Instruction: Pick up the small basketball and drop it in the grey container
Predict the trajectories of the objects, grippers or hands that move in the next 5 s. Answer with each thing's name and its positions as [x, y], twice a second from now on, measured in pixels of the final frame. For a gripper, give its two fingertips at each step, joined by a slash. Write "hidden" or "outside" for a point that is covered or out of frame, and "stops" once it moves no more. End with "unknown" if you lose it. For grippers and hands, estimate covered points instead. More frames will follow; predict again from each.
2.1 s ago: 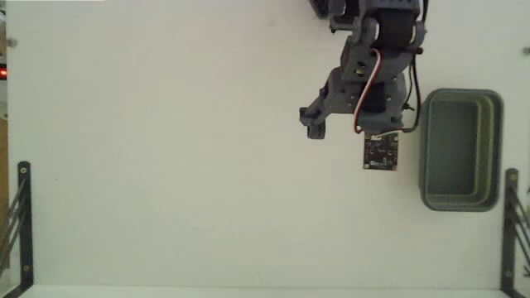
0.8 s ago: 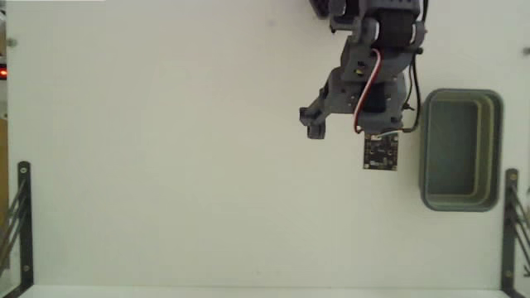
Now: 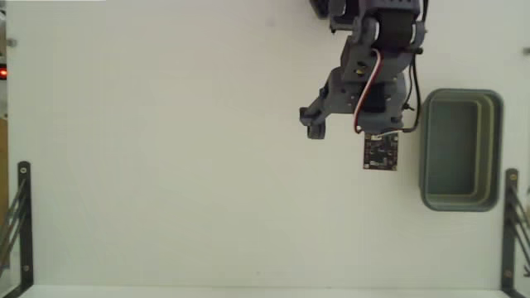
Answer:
small orange basketball: hidden [266, 199] [313, 198] [338, 197] [336, 203] [333, 216] [331, 222] stops

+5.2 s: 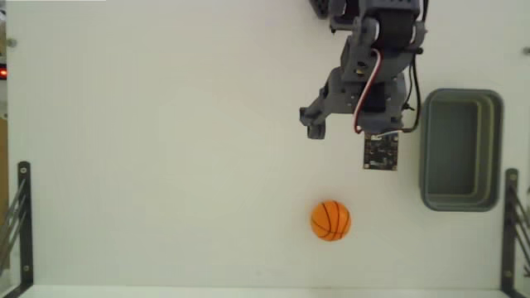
gripper: [357, 122]/[358, 56] [357, 122]/[358, 56] [357, 122]/[358, 56] [357, 122]/[358, 56] [357, 122]/[358, 56] [357, 122]/[358, 56] [355, 134]/[357, 66] [352, 152]/[354, 84] [350, 171]/[352, 103] [348, 190]/[350, 122] [347, 205]/[349, 137]

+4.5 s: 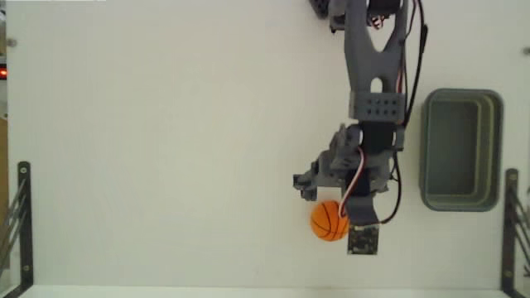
gripper: [348, 190]/[350, 122] [347, 205]/[349, 137] [345, 220]/[347, 152] [345, 223]/[347, 155] [345, 228]/[347, 160] stops

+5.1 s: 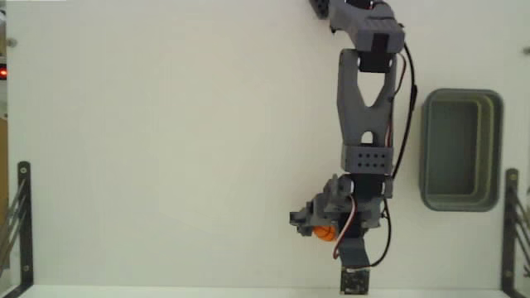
gripper: [344, 231]/[346, 164] [344, 229]/[346, 162] [344, 230]/[345, 164] [344, 230]/[345, 164] [343, 230]/[345, 164] [343, 230]/[345, 166] [343, 230]/[345, 169] [343, 230]/[345, 169] [343, 230]/[344, 172] [343, 230]/[344, 174] [343, 230]/[344, 177]

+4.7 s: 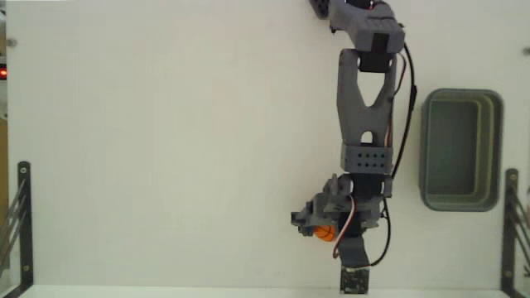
gripper: [343, 230]/[344, 176] [342, 230]/[344, 178] [342, 231]/[344, 181] [342, 231]/[343, 183] [342, 231]/[343, 183] [342, 230]/[344, 182] [343, 231]/[345, 182] [345, 232]/[347, 183] [347, 236]/[349, 185] stops

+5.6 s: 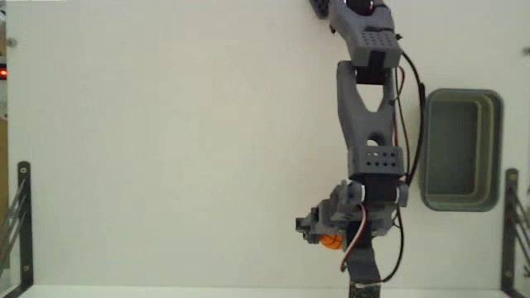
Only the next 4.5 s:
small orange basketball: [335, 228] [337, 227] [339, 227] [341, 226] [355, 221] [380, 211] [412, 199] [434, 185] [453, 169] [463, 162]
gripper: [349, 237]/[350, 185] [349, 237]/[350, 185] [349, 237]/[350, 185] [356, 236]/[355, 185] [366, 232]/[364, 181] [392, 224]/[383, 172] [425, 209]/[408, 157] [454, 189]/[430, 140] [474, 169]/[444, 123] [483, 161]/[450, 116]

